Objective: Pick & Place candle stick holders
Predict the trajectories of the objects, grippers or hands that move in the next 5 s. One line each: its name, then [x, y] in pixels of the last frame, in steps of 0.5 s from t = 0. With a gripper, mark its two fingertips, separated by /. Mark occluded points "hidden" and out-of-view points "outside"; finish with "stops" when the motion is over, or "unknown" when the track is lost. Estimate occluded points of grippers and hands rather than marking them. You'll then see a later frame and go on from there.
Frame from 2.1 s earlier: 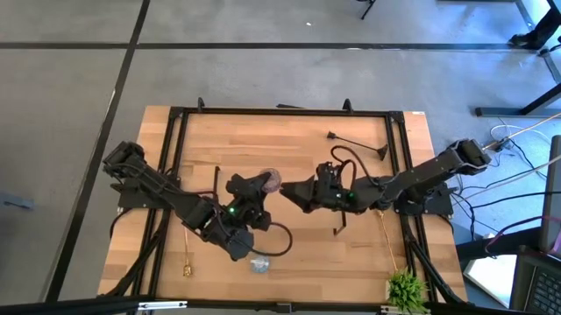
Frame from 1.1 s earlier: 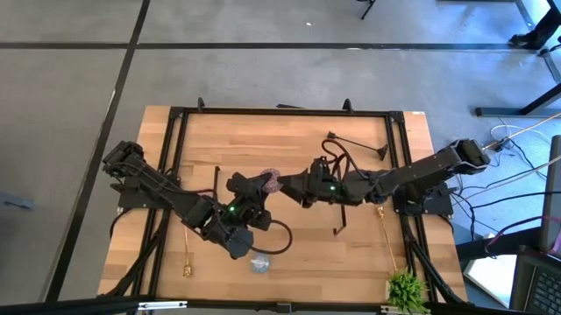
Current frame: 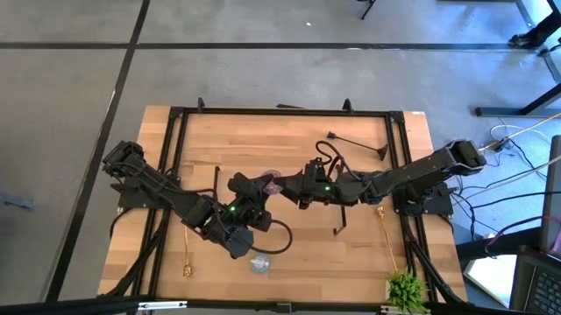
robot's left gripper: [272, 176]/[273, 184] [272, 176]/[272, 183] [272, 176]/[272, 183] [270, 175]/[271, 184] [266, 182]/[270, 193] [267, 185]/[271, 196] [269, 188]/[272, 197] [270, 185]/[272, 194] stops
robot's right gripper: [273, 179]/[274, 187] [273, 182]/[273, 188] [273, 184]/[273, 190] [273, 188]/[273, 194] [273, 190]/[273, 195] [272, 191]/[274, 196] [272, 189]/[273, 196] [272, 190]/[273, 197] [273, 192]/[273, 199] stops

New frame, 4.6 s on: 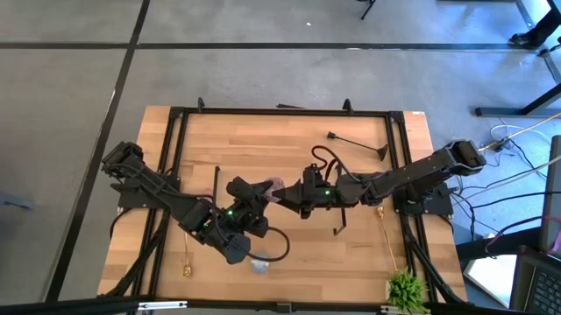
pink glass candle holder: [273, 190] [273, 190] [275, 200] [277, 209] [273, 217] [277, 217] [280, 231] [278, 236] [267, 230] [264, 223] [260, 223]
robot's left gripper: [271, 184]/[272, 193] [268, 180]/[271, 194] [247, 180]/[255, 198] [226, 179]/[239, 195] [226, 178]/[241, 192] [226, 178]/[241, 192] [228, 184]/[242, 197] [227, 184]/[240, 203] [220, 181]/[232, 203] [216, 188]/[227, 211] [216, 188]/[227, 212]
robot's right gripper: [273, 194]/[273, 200] [273, 194]/[274, 199] [275, 206]/[277, 210] [277, 216]/[279, 219] [272, 220]/[273, 226] [273, 219]/[276, 222] [273, 241]/[274, 245] [271, 241]/[270, 245] [260, 230]/[261, 234] [259, 224]/[260, 228] [254, 223]/[256, 229]

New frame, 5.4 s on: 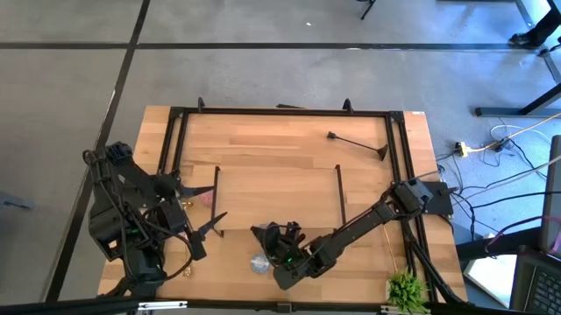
pink glass candle holder: [264, 232] [267, 229] [266, 225] [268, 223] [269, 220] stops
robot's left gripper: [216, 188]/[227, 212] [216, 188]/[226, 212] [212, 193]/[222, 217] [211, 193]/[221, 217] [211, 192]/[221, 217] [211, 193]/[221, 217] [211, 193]/[221, 217] [211, 198]/[220, 223] [210, 208]/[217, 233] [218, 207]/[224, 231] [239, 208]/[245, 225]
robot's right gripper: [253, 226]/[256, 233] [255, 222]/[257, 229] [251, 222]/[253, 231] [252, 220]/[253, 228] [253, 218]/[255, 225] [254, 215]/[256, 220] [241, 219]/[245, 220] [228, 242]/[231, 233] [242, 238]/[246, 228] [263, 241]/[265, 234] [281, 247]/[282, 242]

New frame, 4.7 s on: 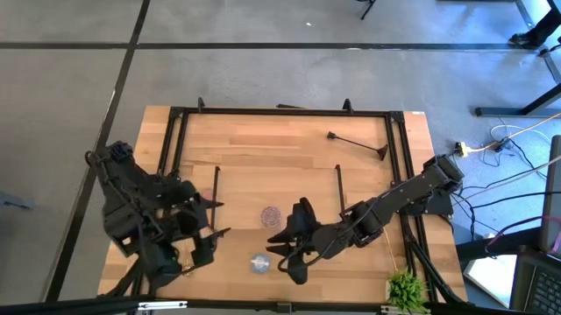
robot's left gripper: [224, 204]/[230, 226] [247, 210]/[253, 222] [254, 218]/[254, 218] [251, 218]/[251, 218] [256, 220]/[256, 220] [260, 220]/[260, 220] [265, 216]/[265, 216] [259, 214]/[259, 214] [261, 202]/[261, 202] [261, 194]/[261, 194] [261, 181]/[261, 181]
robot's right gripper: [267, 248]/[269, 241] [297, 240]/[298, 236] [317, 232]/[318, 229] [320, 227]/[321, 224] [320, 226]/[321, 223] [319, 223]/[320, 221] [319, 223]/[320, 221] [319, 223]/[320, 221] [316, 223]/[317, 221] [305, 229]/[306, 226] [292, 198]/[293, 196]

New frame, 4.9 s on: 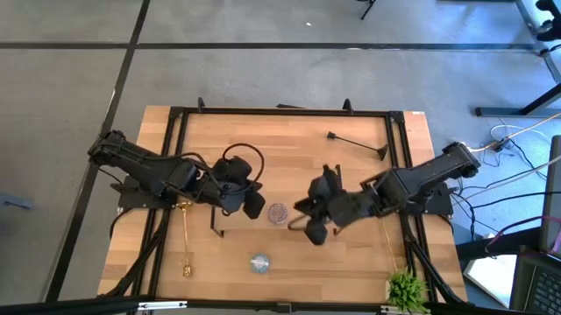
robot's left gripper: [261, 185]/[261, 185] [259, 171]/[259, 171] [258, 171]/[258, 171] [231, 158]/[231, 158] [201, 158]/[201, 158] [186, 174]/[186, 174] [190, 185]/[190, 185] stops
robot's right gripper: [294, 206]/[295, 204] [290, 175]/[292, 173] [318, 146]/[320, 144] [326, 144]/[328, 142] [324, 148]/[333, 139] [323, 148]/[333, 139] [325, 148]/[335, 139] [337, 139]/[349, 132] [340, 138]/[352, 131] [351, 136]/[363, 130] [351, 135]/[362, 128]

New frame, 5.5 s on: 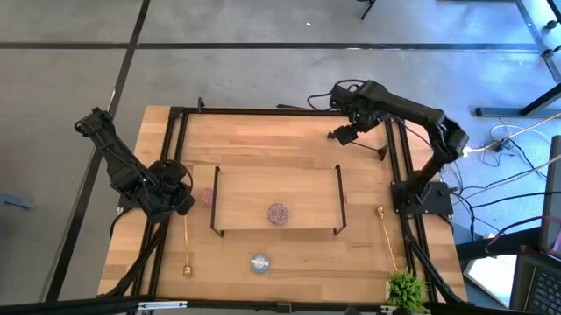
black candlestick holder: [359, 144] [359, 144] [359, 144] [358, 145] [358, 147] [356, 150] [360, 150] [357, 132] [335, 92] [296, 95] [277, 126]
robot's right gripper: [355, 138]/[365, 131] [356, 141]/[366, 135] [353, 146]/[363, 140] [353, 147]/[363, 141] [351, 149]/[361, 144] [352, 154]/[361, 149] [360, 154]/[361, 153] [358, 138]/[358, 137] [334, 91]/[335, 91] [291, 101]/[292, 100] [266, 144]/[266, 143]

